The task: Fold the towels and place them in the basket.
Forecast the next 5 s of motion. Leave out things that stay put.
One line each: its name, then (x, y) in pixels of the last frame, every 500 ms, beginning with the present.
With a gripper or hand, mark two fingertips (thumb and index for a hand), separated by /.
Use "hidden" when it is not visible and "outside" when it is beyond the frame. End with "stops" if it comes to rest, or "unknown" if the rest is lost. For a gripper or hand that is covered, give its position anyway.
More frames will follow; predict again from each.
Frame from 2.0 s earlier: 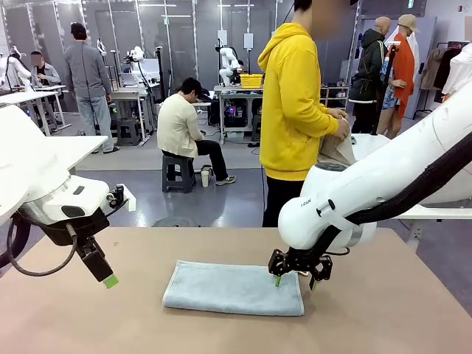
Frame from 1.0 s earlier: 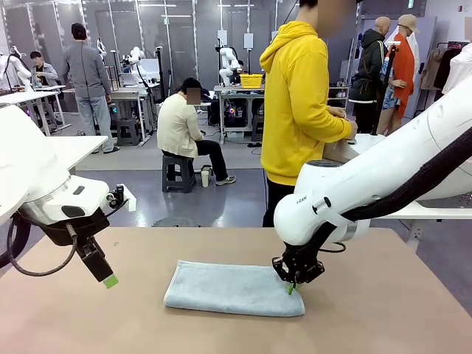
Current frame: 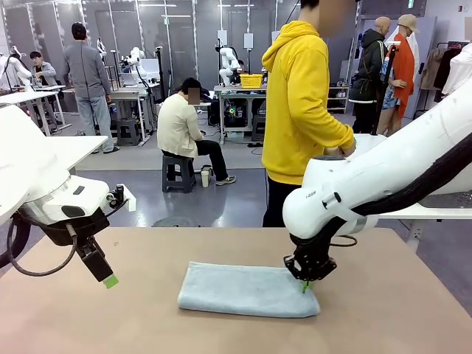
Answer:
light blue towel: (249, 290) (269, 285) (256, 288) (249, 288) (244, 288) stops
beige towel: (334, 161) (385, 128) hidden hidden hidden hidden hidden hidden hidden hidden hidden
hand on the left: (351, 150)/(346, 156) (414, 105)/(413, 114) outside outside outside outside outside outside outside outside outside
hand on the right: outside (382, 91)/(387, 95) (359, 108)/(364, 111) outside outside outside outside outside outside outside outside
robot's right gripper: (308, 291)/(306, 290) (319, 261)/(318, 261) (278, 259)/(277, 259) (246, 270)/(245, 270) (228, 278)/(226, 278) (241, 268)/(211, 270) (242, 267)/(210, 268) (246, 264)/(213, 265) (245, 265)/(212, 266) (256, 260)/(224, 259) (285, 258)/(256, 252)

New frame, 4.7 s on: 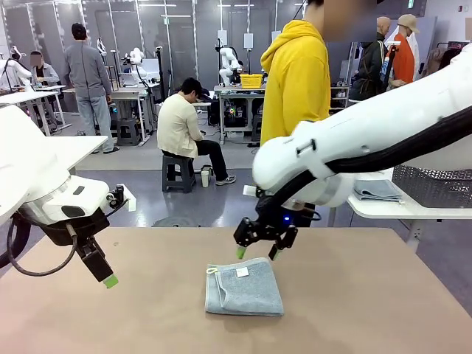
green towel with white tag: hidden hidden (338, 135) (338, 135) (338, 135) (338, 135) (338, 135) (338, 135) (338, 135) (345, 126) (348, 124)
hand on the left: outside outside outside outside outside outside (316, 196)/(309, 201) (324, 190)/(317, 196) (316, 192)/(309, 197) (311, 195)/(303, 200) (335, 156)/(331, 164)
hand on the right: outside outside outside outside outside outside outside outside (327, 127)/(334, 126) (345, 104)/(349, 108) (347, 95)/(352, 100)
robot's right gripper: (270, 259)/(239, 256) (294, 259)/(268, 250) (302, 263)/(279, 250) (301, 263)/(279, 250) (301, 263)/(279, 250) (301, 264)/(279, 250) (295, 273)/(277, 256) (287, 281)/(269, 264) (277, 288)/(258, 271) (260, 288)/(254, 282) (256, 286)/(255, 285)

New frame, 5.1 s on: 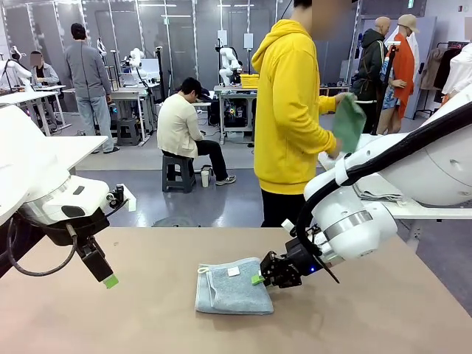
light blue towel: (234, 287) (232, 286) (232, 286) (254, 281) (322, 274) (369, 274) (375, 275) (381, 277) stops
green towel with white tag: (348, 124) (332, 138) (322, 148) (316, 150) (306, 153) (283, 157) (271, 161) (259, 165) (270, 167) (279, 170) (266, 178)
hand on the left: (341, 146)/(338, 155) (332, 141)/(330, 148) (333, 144)/(329, 151) (324, 139)/(320, 148) (309, 139)/(307, 148) (281, 144)/(280, 153) (264, 147)/(264, 156) (247, 150)/(248, 159) (258, 151)/(259, 160) (270, 151)/(271, 160) (258, 154)/(259, 163)
hand on the right: (347, 94)/(351, 99) (336, 123)/(339, 128) (330, 128)/(332, 133) (327, 133)/(324, 142) (316, 136)/(310, 146) (290, 140)/(283, 150) (273, 144)/(267, 154) (257, 148)/(251, 158) (268, 150)/(262, 158) (280, 151)/(275, 160) (276, 156)/(272, 164)
robot's right gripper: (256, 286)/(254, 284) (253, 285)/(252, 284) (253, 285)/(252, 284) (276, 275)/(275, 274) (343, 267)/(342, 266) (390, 268)/(389, 267) (413, 265)/(395, 255) (419, 252)/(398, 243) (416, 236)/(390, 232) (394, 233)/(370, 240) (364, 225)/(345, 241)

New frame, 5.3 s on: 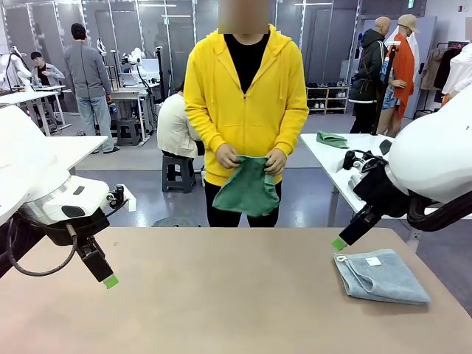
green towel with white tag: (248, 187) (223, 202) (215, 217) (218, 170) (218, 281) (218, 294) stops
hand on the left: (239, 159)/(237, 166) (201, 172)/(198, 178) (185, 184)/(182, 188) (162, 120)/(157, 129) (165, 209)/(159, 215) (173, 240)/(172, 248) (190, 237)/(187, 245) (206, 234)/(202, 241) (220, 231)/(214, 239) outside outside
hand on the right: (268, 161)/(265, 170) (257, 174)/(254, 181) (254, 185)/(251, 191) (274, 128)/(279, 136) (278, 217)/(281, 225) (271, 241)/(271, 248) (272, 217)/(271, 224) (273, 192)/(271, 200) (274, 173)/(271, 181) outside outside
robot's left gripper: (113, 283)/(101, 259) (113, 283)/(101, 259) (113, 283)/(101, 259) (113, 283)/(101, 259) (113, 283)/(101, 259) (113, 283)/(101, 259) (111, 293)/(106, 264) (113, 327)/(136, 287) (119, 338)/(139, 299) (128, 340)/(143, 302) (128, 341)/(143, 304)
robot's right gripper: (355, 227)/(337, 245) (353, 228)/(335, 246) (354, 228)/(336, 246) (354, 228)/(336, 246) (354, 228)/(336, 246) (354, 228)/(336, 246) (337, 236)/(328, 264) (300, 263)/(311, 304) (282, 278)/(288, 317) (285, 288)/(286, 326) (286, 292)/(287, 330)

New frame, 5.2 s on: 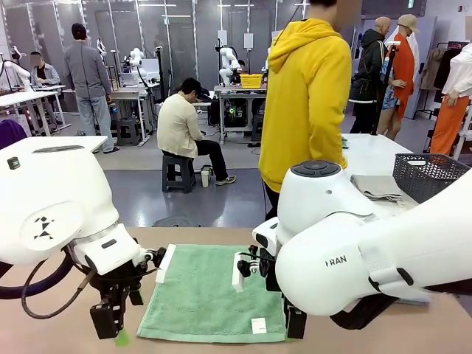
green towel with white tag: (218, 294) (218, 294) (218, 294) (218, 294) (218, 294) (218, 294) (218, 296) (217, 299) (217, 299) (214, 303) (214, 303)
green towel: (332, 140) hidden (342, 138) (335, 141) (328, 144) (328, 147) (337, 149) (413, 108) (359, 158) (340, 159) (338, 156)
hand on the left: outside (358, 149)/(352, 154) (350, 128)/(347, 135) (346, 124)/(342, 131) (341, 119)/(338, 126) (343, 127)/(338, 133) (369, 132)/(365, 139) (417, 86)/(414, 94) (353, 154)/(350, 161) (356, 155)/(351, 161) (366, 162)/(364, 169)
hand on the right: outside outside (343, 110)/(345, 114) outside outside outside outside (378, 77)/(383, 82) outside outside outside
robot's left gripper: (125, 342)/(141, 305) (127, 348)/(141, 314) (132, 348)/(145, 314) (139, 351)/(151, 317) outside/(152, 324) outside/(152, 329) (145, 352)/(152, 331) (149, 344)/(151, 340) (148, 345)/(149, 342) (152, 335)/(153, 333) (153, 331)/(154, 329)
robot's right gripper: (286, 301)/(288, 340) (283, 312)/(285, 351) (280, 321)/outside (278, 321)/outside (278, 326)/outside (278, 328)/outside (277, 343)/(277, 347) (278, 339)/(278, 347) (278, 342)/(278, 344) (273, 326)/(273, 328) (273, 324)/(273, 325)

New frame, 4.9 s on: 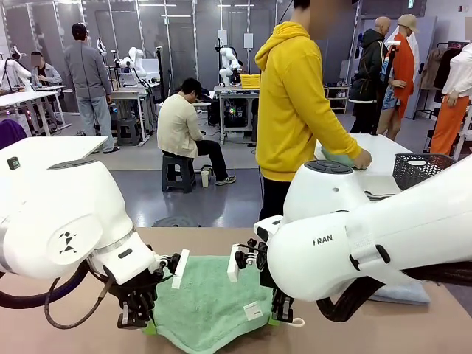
green towel with white tag: (214, 303) (212, 301) (214, 295) (215, 289) (217, 283) (217, 280) stops
green towel: (338, 156) hidden hidden hidden hidden hidden hidden hidden (374, 182) stops
hand on the left: (367, 162)/(364, 169) (362, 162)/(366, 169) outside outside outside outside outside outside (375, 187)/(375, 196) (331, 194)/(324, 201) (303, 205)/(294, 211)
robot's left gripper: (153, 330)/(154, 328) (153, 329)/(154, 327) (161, 291)/(162, 289) (164, 272)/(164, 271) (167, 258)/(167, 257) (163, 262)/(163, 261) (159, 260)/(159, 259) (159, 260)/(160, 259) (166, 259)/(167, 256) (165, 261)/(167, 247) (162, 259)/(165, 240)
robot's right gripper: (273, 323)/(273, 325) (272, 317)/(272, 318) (269, 279)/(269, 280) (262, 268)/(261, 269) (266, 262)/(265, 263) (273, 259)/(273, 260) (268, 260)/(267, 260) (265, 259)/(265, 260) (270, 257)/(269, 260) (269, 246)/(263, 260) (268, 241)/(261, 256)

